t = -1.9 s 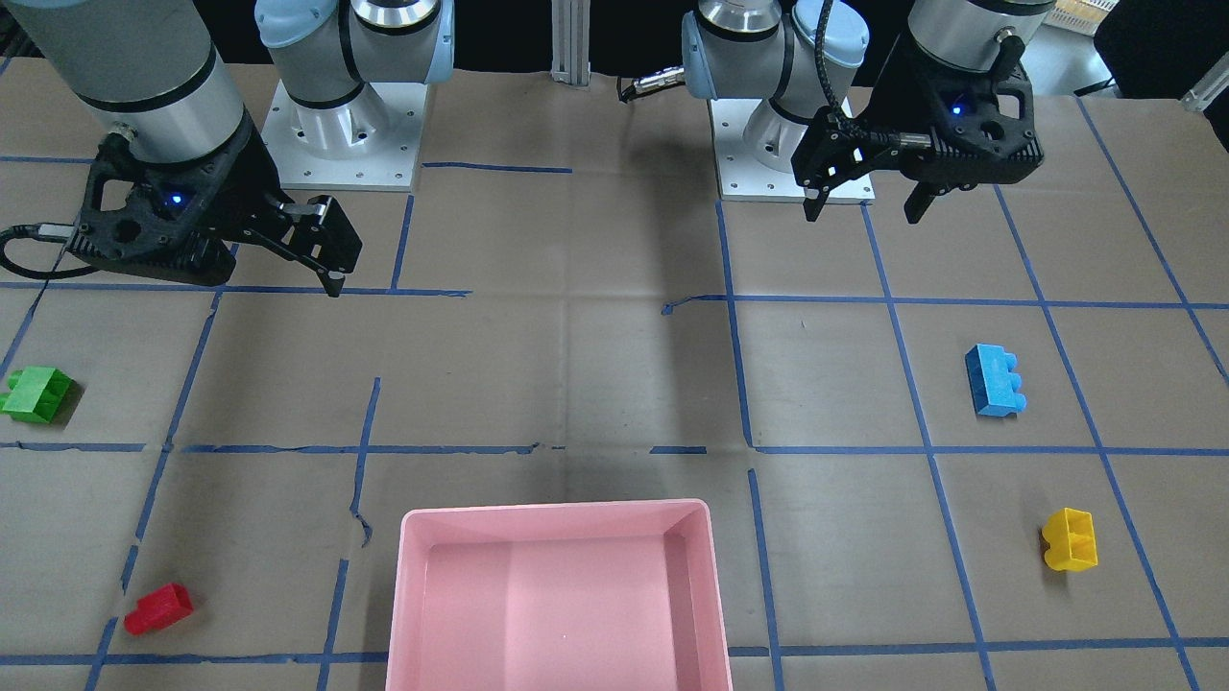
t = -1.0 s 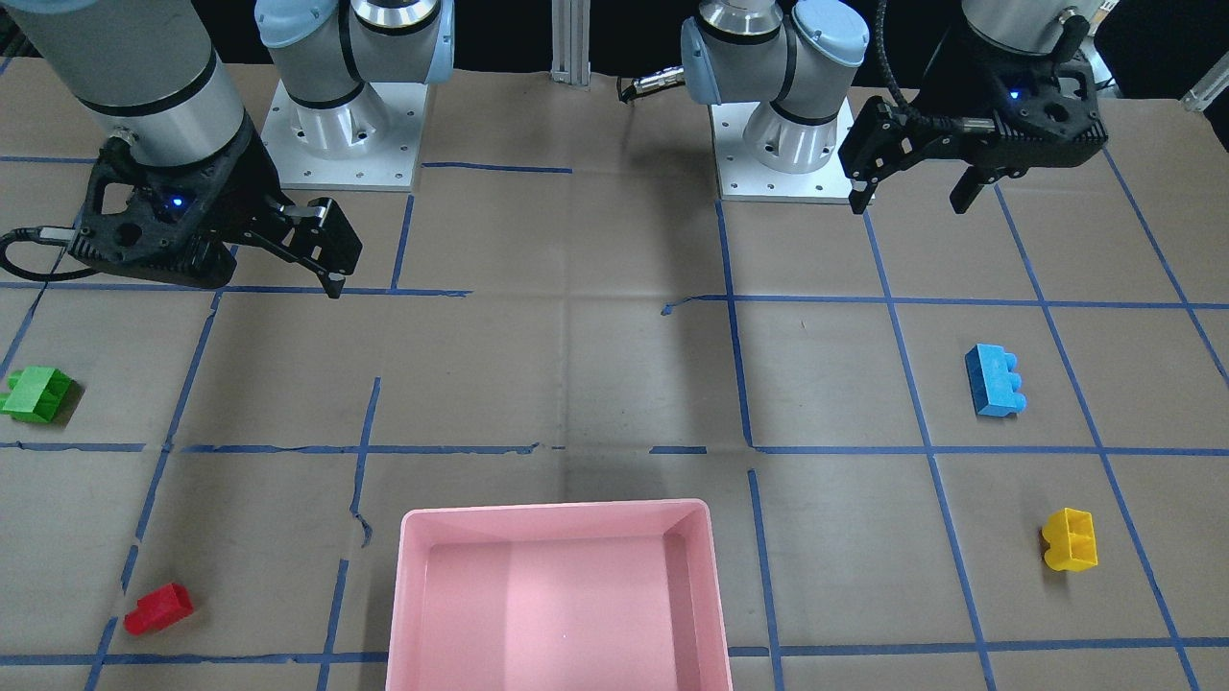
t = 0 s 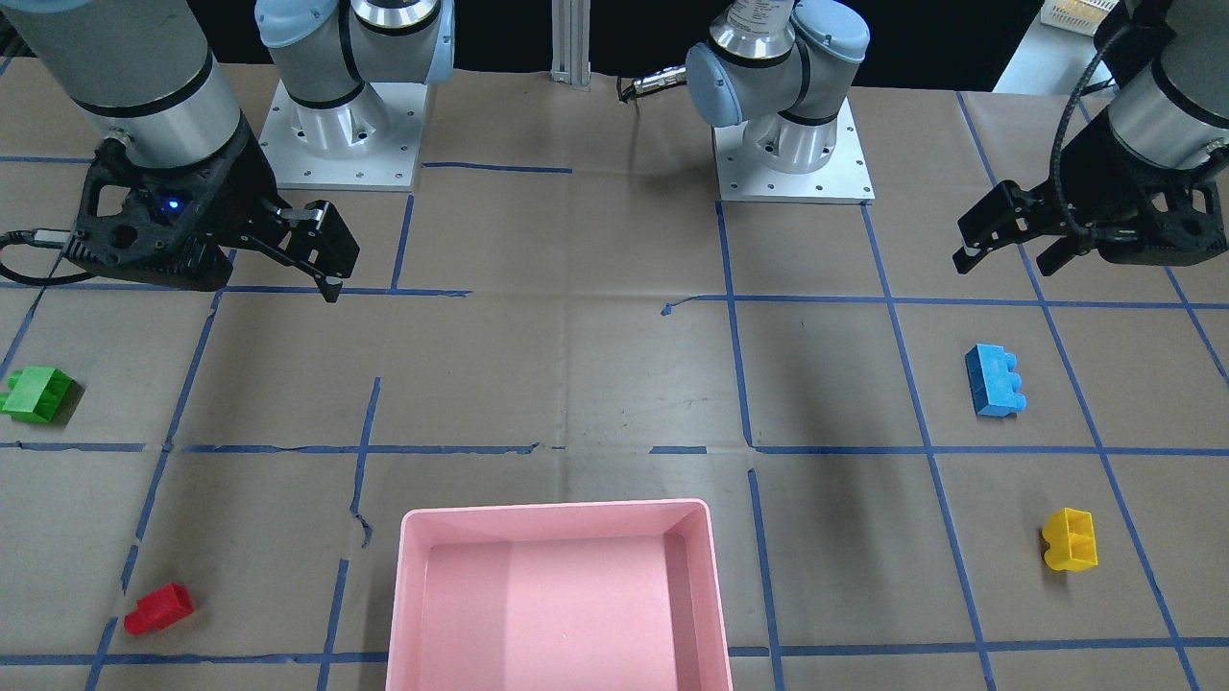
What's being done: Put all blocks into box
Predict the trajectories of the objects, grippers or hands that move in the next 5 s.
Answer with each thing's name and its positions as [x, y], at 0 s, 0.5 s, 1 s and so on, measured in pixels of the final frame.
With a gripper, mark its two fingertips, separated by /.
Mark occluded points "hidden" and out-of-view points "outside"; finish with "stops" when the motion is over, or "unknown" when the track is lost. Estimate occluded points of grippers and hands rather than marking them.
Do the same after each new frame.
blue block: [995, 380] [995, 380] [995, 380] [995, 380] [995, 380] [995, 380] [994, 378] [993, 376] [996, 372] [944, 390] [844, 440]
robot's left gripper: [1036, 272]/[960, 270] [1081, 341]/[1005, 326] [1094, 377]/[1023, 357] [1071, 394]/[1005, 374] [1048, 390]/[986, 371] [1031, 391]/[973, 373] [1017, 392]/[966, 376] [995, 387]/[979, 382] [1000, 381]/[990, 379] [963, 389]/[952, 388] [861, 452]/[849, 451]
robot's right gripper: [333, 296]/[233, 281] [271, 302]/[169, 289] [105, 308]/outside outside outside [9, 382]/outside [53, 395]/outside [62, 397]/outside [51, 390]/[4, 388] [5, 394]/outside outside

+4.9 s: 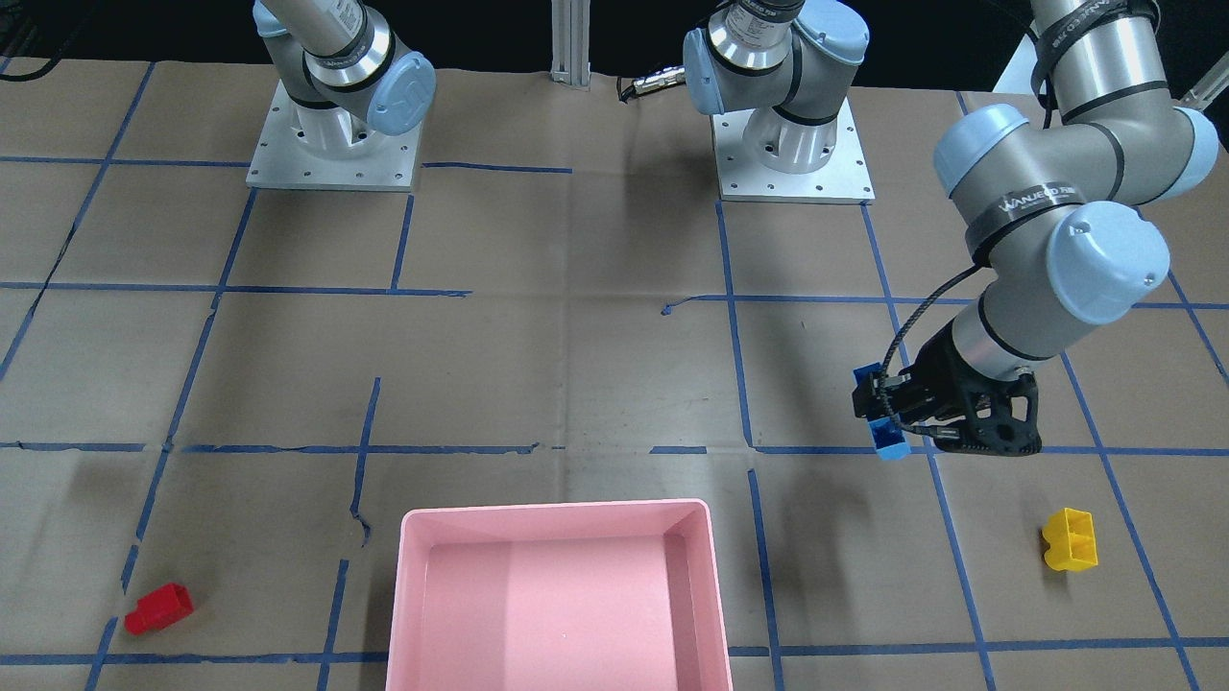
blue block: [881, 413] [723, 528] [609, 594] stops
green block: hidden [6, 411] [61, 431] [162, 467] [292, 536] [426, 610] [502, 652] stops
yellow block: [1070, 539] [1070, 539] [1070, 539] [1070, 539] [1070, 539] [1070, 539] [1070, 539] [1070, 539] [1071, 542] [986, 559] [850, 585]
robot's left gripper: [890, 428]/[878, 428] [740, 548]/[727, 549] [661, 590]/[623, 594] [754, 562]/[672, 573] [911, 504]/[831, 496] [1063, 485]/[986, 473] [1121, 505]/[1047, 490] [1110, 537]/[1037, 521] [1077, 545]/[1043, 537] [1043, 549]/[1014, 542] [911, 572]/[879, 569]
robot's right gripper: outside outside [97, 432]/[33, 419] [201, 462]/[139, 448] [364, 548]/[300, 536] [514, 618]/[456, 609] [556, 623]/[470, 610] [482, 591]/[392, 574] [302, 580]/[201, 570] [142, 587]/[36, 584] [125, 622]/[37, 599]

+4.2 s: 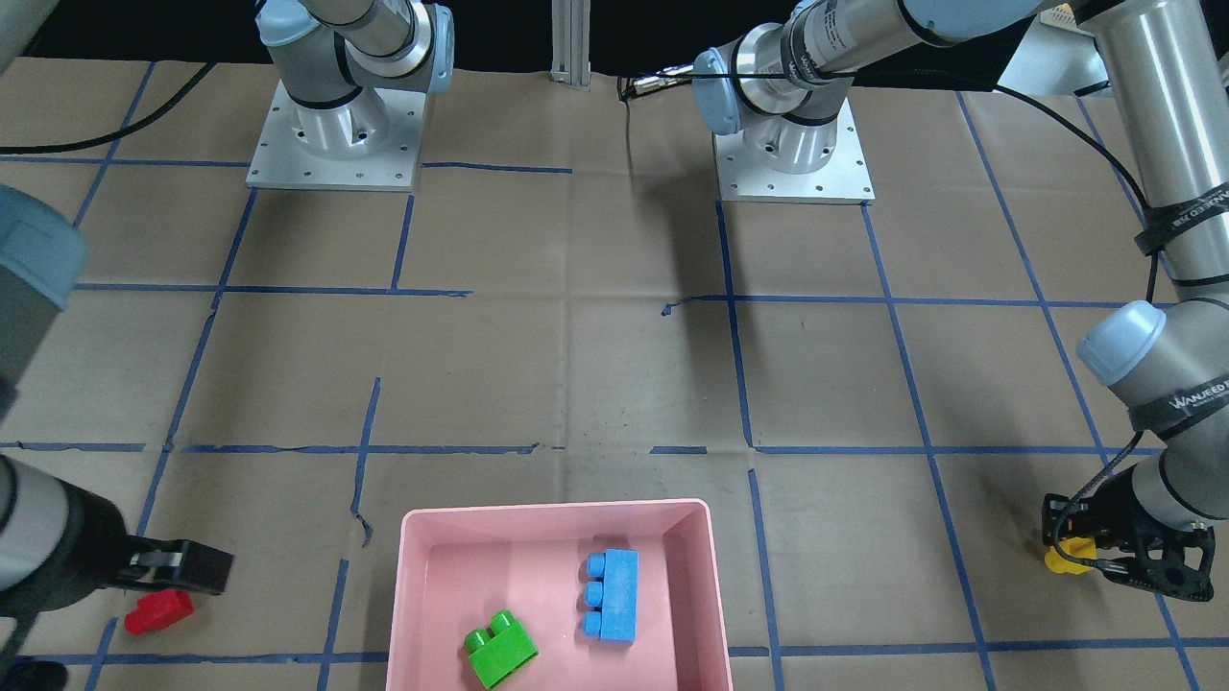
yellow block: [1072, 543] [936, 569] [800, 594] [681, 614] [623, 613] [611, 612] stops
red block: [159, 608] [159, 608] [159, 608] [159, 608] [159, 608] [157, 607] [153, 605] [219, 598] [312, 589] [420, 612] [462, 625]
robot's left gripper: [1073, 546]/[1044, 539] [1008, 554]/[977, 546] [835, 586]/[803, 586] [667, 606]/[635, 609] [642, 591]/[584, 594] [711, 523]/[629, 528] [808, 412]/[721, 414] [870, 325]/[775, 324] [878, 279]/[783, 279] [899, 239]/[804, 241] [904, 227]/[809, 229]
robot's right gripper: [226, 581]/[122, 575] [128, 598]/[27, 589] [122, 639]/[42, 606] [124, 677]/[76, 615] [158, 646]/[119, 583] [164, 627]/[138, 585] [163, 623]/[149, 599] [140, 626]/[122, 602] [275, 607]/[246, 588] [459, 624]/[427, 613] [521, 650]/[448, 627]

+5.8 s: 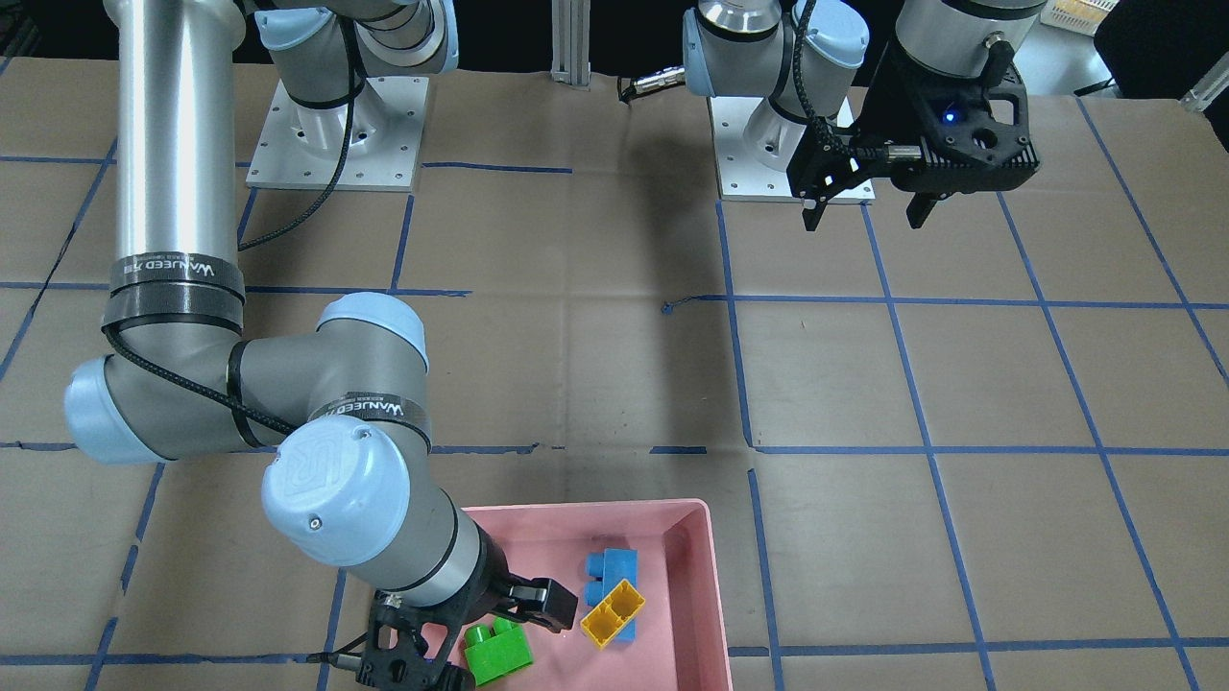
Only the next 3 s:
robot's right gripper: [553, 619]/[472, 603] [504, 538]/[411, 536] [372, 398]/[267, 391] [352, 267]/[251, 259] [359, 245]/[262, 237] [356, 245]/[258, 237] [349, 241]/[250, 233]

